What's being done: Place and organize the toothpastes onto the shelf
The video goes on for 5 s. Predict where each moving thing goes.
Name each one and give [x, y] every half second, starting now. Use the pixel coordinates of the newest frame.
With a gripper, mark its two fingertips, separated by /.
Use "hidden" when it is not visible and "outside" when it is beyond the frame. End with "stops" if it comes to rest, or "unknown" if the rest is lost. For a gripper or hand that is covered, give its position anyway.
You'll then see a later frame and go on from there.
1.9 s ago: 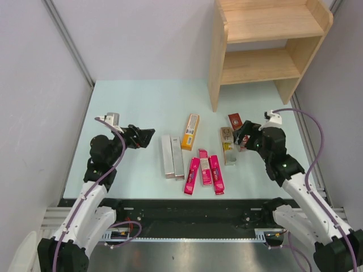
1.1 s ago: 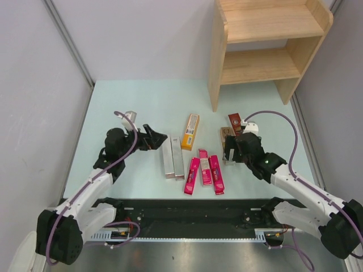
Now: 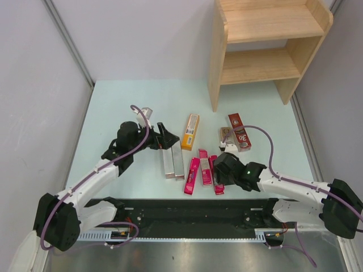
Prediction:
pink toothpaste box: [217, 175] [217, 175] [216, 175] [219, 164] [219, 165] [221, 166] [220, 165] [217, 162] [199, 150] [162, 131] [161, 133]
robot's left gripper: [165, 137]/[179, 138] [167, 139]/[180, 140] [169, 141]/[182, 142] [184, 147]/[195, 148] [211, 151]/[222, 154] [215, 153]/[225, 155] [217, 155]/[225, 157] [222, 155]/[225, 155] [199, 140]/[201, 140] [160, 120]/[162, 120] [159, 122]/[161, 122]
robot's right gripper: [214, 179]/[227, 177] [214, 185]/[226, 184] [215, 188]/[223, 187] [217, 178]/[224, 177] [217, 180]/[224, 178] [221, 180]/[228, 179] [217, 178]/[224, 176] [214, 178]/[224, 176] [203, 170]/[218, 166] [187, 143]/[197, 144] [174, 143]/[176, 145]

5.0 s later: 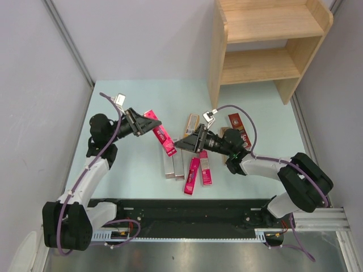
pink toothpaste box: [161, 133] [160, 133] [161, 135] [162, 138] [162, 139] [168, 137] [181, 134] [193, 130] [214, 122] [235, 110] [239, 94]
robot's left gripper: [159, 122]/[161, 122] [160, 123]/[161, 122] [160, 124]/[161, 124] [161, 128]/[162, 127] [161, 128]/[162, 127] [161, 128]/[161, 127] [160, 130]/[162, 128] [157, 125]/[169, 125] [154, 125]/[172, 125] [161, 135]/[178, 135] [164, 143]/[181, 144]
robot's right gripper: [174, 144]/[176, 145] [167, 150]/[168, 151] [167, 151]/[168, 153] [169, 149]/[170, 151] [169, 150]/[170, 150] [168, 151]/[169, 152] [173, 150]/[174, 150] [190, 143]/[192, 143] [214, 136]/[216, 136] [236, 119]/[238, 121] [241, 104]/[243, 106]

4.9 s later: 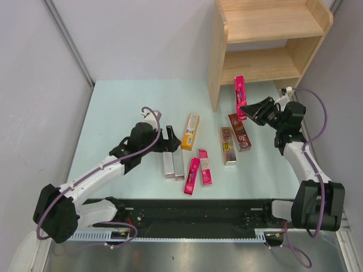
pink toothpaste box: [240, 98] [236, 80] [232, 66] [227, 66] stops
robot's left gripper: [163, 141]/[180, 142] [163, 152]/[179, 153] [165, 159]/[180, 161] [171, 159]/[185, 164] [171, 159]/[185, 164] [170, 159]/[185, 163] [174, 157]/[189, 163] [182, 154]/[196, 162] [179, 154]/[193, 161] [176, 154]/[191, 161] [175, 153]/[190, 159]
robot's right gripper: [241, 108]/[243, 110] [241, 88]/[243, 90] [233, 74]/[235, 76] [225, 75]/[227, 77] [223, 73]/[228, 78] [227, 72]/[239, 80] [229, 88]/[243, 95] [213, 119]/[231, 121] [203, 165]/[222, 162] [202, 179]/[220, 175] [201, 181]/[213, 179]

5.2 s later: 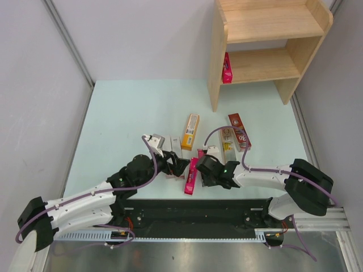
pink toothpaste box: [204, 168] [206, 163] [207, 148] [198, 149] [193, 152] [190, 157] [189, 158] [188, 154] [188, 155] [193, 149] [210, 133]
robot's left gripper: [174, 153]/[189, 160] [169, 151]/[186, 157] [172, 143]/[185, 150] [183, 142]/[187, 155] [187, 143]/[190, 155] [188, 142]/[188, 151] [187, 143]/[188, 149] [184, 139]/[184, 144] [184, 140]/[183, 144] [183, 137]/[185, 147] [170, 137]/[180, 145]
robot's right gripper: [203, 181]/[210, 180] [205, 176]/[211, 175] [206, 162]/[212, 161] [201, 163]/[204, 161] [196, 173]/[197, 169] [195, 174]/[196, 170] [195, 175]/[197, 168] [196, 173]/[200, 167] [197, 173]/[199, 168] [202, 163]/[205, 159] [217, 148]/[221, 147]

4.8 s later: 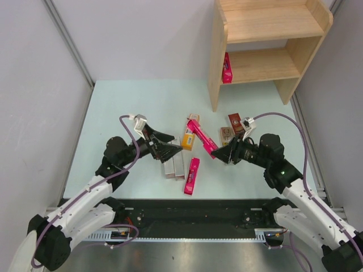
pink toothpaste box: [203, 139] [225, 121] [243, 101] [248, 77] [247, 59] [239, 59] [234, 61] [235, 62] [238, 63] stops
robot's left gripper: [174, 137]/[182, 146] [156, 139]/[171, 141] [153, 146]/[169, 147] [159, 149]/[174, 152] [159, 153]/[173, 156] [160, 156]/[174, 159] [160, 157]/[174, 160] [161, 158]/[175, 161] [162, 158]/[176, 161] [171, 156]/[185, 161] [185, 157]/[202, 163]
robot's right gripper: [211, 152]/[215, 151] [232, 139]/[236, 140] [245, 116]/[250, 118] [249, 88]/[253, 91] [247, 69]/[252, 73] [238, 71]/[242, 75] [234, 71]/[238, 75] [232, 69]/[240, 76] [240, 72]/[254, 82] [241, 77]/[256, 87] [231, 106]/[248, 112]

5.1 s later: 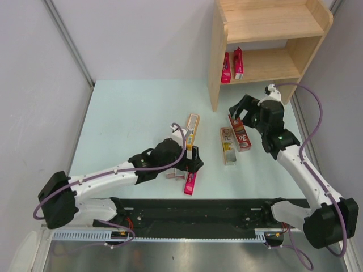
pink toothpaste box: [192, 176] [192, 176] [192, 176] [192, 175] [192, 168] [187, 147] [186, 145] [187, 144] [189, 143] [192, 142] [201, 139]
robot's left gripper: [186, 157]/[202, 163] [188, 162]/[205, 168] [190, 163]/[205, 169] [194, 168]/[200, 170] [195, 161]/[201, 163] [187, 135]/[192, 135] [187, 134]/[193, 134] [186, 133]/[190, 133] [188, 131]/[192, 130] [184, 132]/[195, 129] [164, 127]/[181, 127]
robot's right gripper: [231, 109]/[248, 115] [230, 131]/[247, 136] [231, 136]/[248, 141] [229, 138]/[245, 143] [228, 139]/[245, 143] [204, 152]/[221, 151] [183, 155]/[199, 154] [180, 154]/[193, 154] [180, 155]/[189, 155] [185, 155]/[190, 155] [194, 152]/[200, 152]

